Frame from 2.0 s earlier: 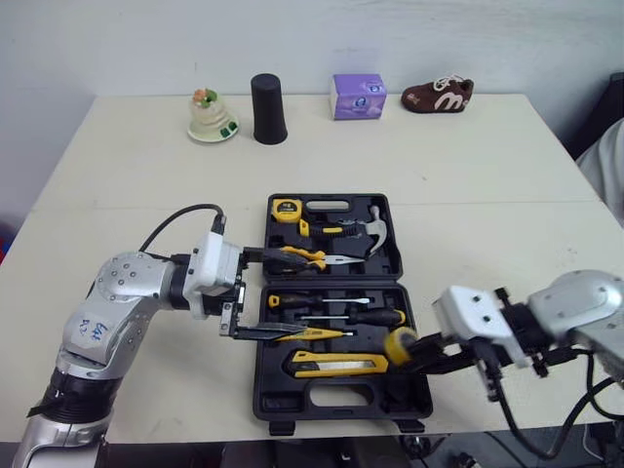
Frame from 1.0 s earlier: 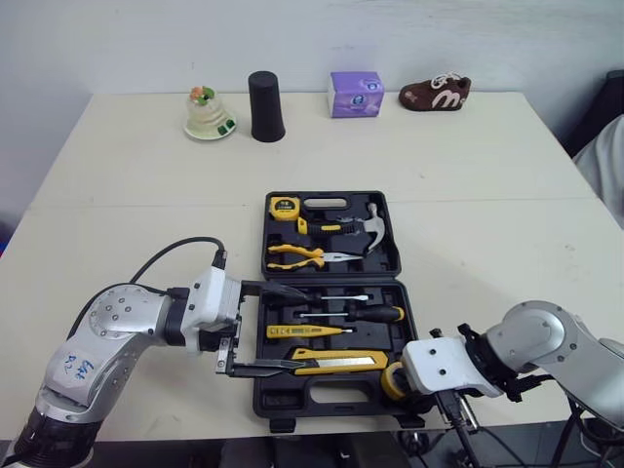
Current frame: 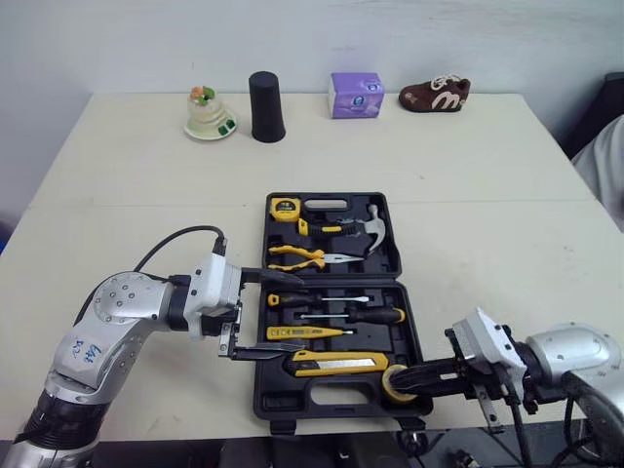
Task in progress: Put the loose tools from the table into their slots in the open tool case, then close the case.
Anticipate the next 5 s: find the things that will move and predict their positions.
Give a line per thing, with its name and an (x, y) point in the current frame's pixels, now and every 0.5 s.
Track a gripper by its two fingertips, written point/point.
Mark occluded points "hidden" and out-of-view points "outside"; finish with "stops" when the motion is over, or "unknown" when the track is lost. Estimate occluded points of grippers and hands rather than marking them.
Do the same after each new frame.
yellow tape roll: (400, 383) (400, 383) (400, 383) (399, 385) (396, 383) (394, 380) (397, 382) (394, 380) (386, 381) (376, 384) (370, 389)
black plastic tool case: (338, 310) (339, 309) (338, 309) (335, 310) (334, 307) (333, 304) (335, 304) (332, 303) (326, 302) (321, 302) (318, 303)
left gripper: (305, 283)/(304, 348) (302, 285)/(301, 350) (244, 260)/(255, 294) (253, 279)/(254, 282) (256, 276)/(257, 284) (259, 273)/(259, 286) (256, 232)/(257, 237) (272, 241)/(272, 245) stops
right gripper: (390, 379)/(393, 386) (389, 381)/(391, 388) (410, 327)/(411, 331) (421, 284)/(420, 288) (409, 282)/(409, 287) (398, 281)/(398, 286) (414, 256)/(414, 260) (400, 248)/(401, 252) (389, 246)/(390, 250) (382, 243)/(383, 248) (385, 240)/(386, 245)

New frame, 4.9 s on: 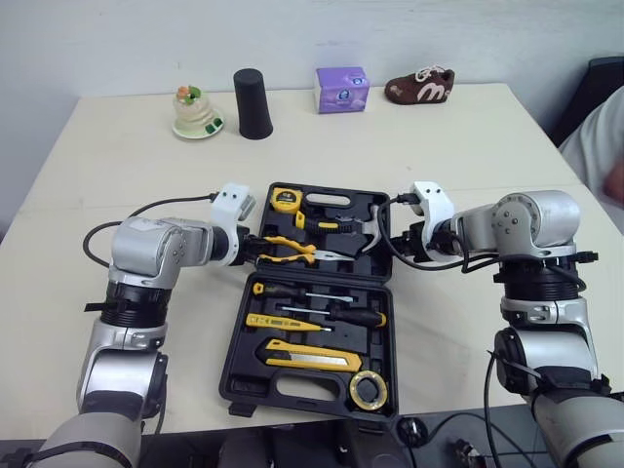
yellow tape roll: (369, 390) (376, 387) (382, 349) (386, 318) hidden hidden hidden hidden hidden hidden hidden
black plastic tool case: (317, 303) (324, 302) (332, 278) (340, 262) (343, 278) (346, 292) (348, 291) (356, 289) stops
left gripper: (270, 245)/(270, 250) (275, 245)/(275, 250) (268, 229)/(271, 233) (261, 218)/(265, 222) (252, 223)/(255, 227) (255, 225)/(257, 229) (290, 223)/(292, 227) (269, 257)/(270, 263) (246, 255)/(248, 259) (389, 261)/(388, 265) (420, 267)/(418, 271)
right gripper: (384, 241)/(385, 246) (389, 239)/(390, 244) (398, 226)/(396, 231) (409, 229)/(405, 233) (427, 294)/(424, 298) (431, 352)/(430, 355) (395, 360)/(394, 363) (423, 314)/(421, 317) (452, 302)/(449, 305) (450, 310)/(447, 314) (442, 306)/(439, 310)

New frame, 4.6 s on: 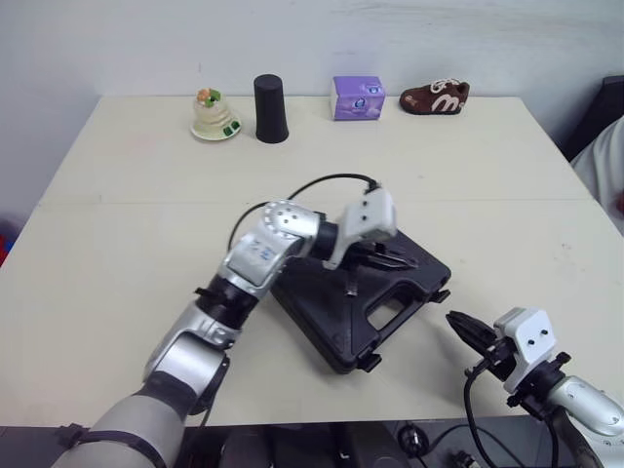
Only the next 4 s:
left gripper: (417, 262)/(416, 266) (420, 268)/(419, 272) (423, 274)/(421, 278) (402, 289)/(400, 293) (365, 312)/(363, 316) (352, 327)/(350, 331) (352, 331)/(350, 335) (346, 327)/(344, 331) (340, 322)/(338, 326)
right gripper: (449, 312)/(447, 316) (441, 304)/(438, 308) (432, 297)/(429, 300) (411, 316)/(408, 320) (383, 354)/(381, 358) (368, 370)/(366, 374) (368, 369)/(366, 373) (375, 361)/(373, 366) (382, 354)/(381, 359)

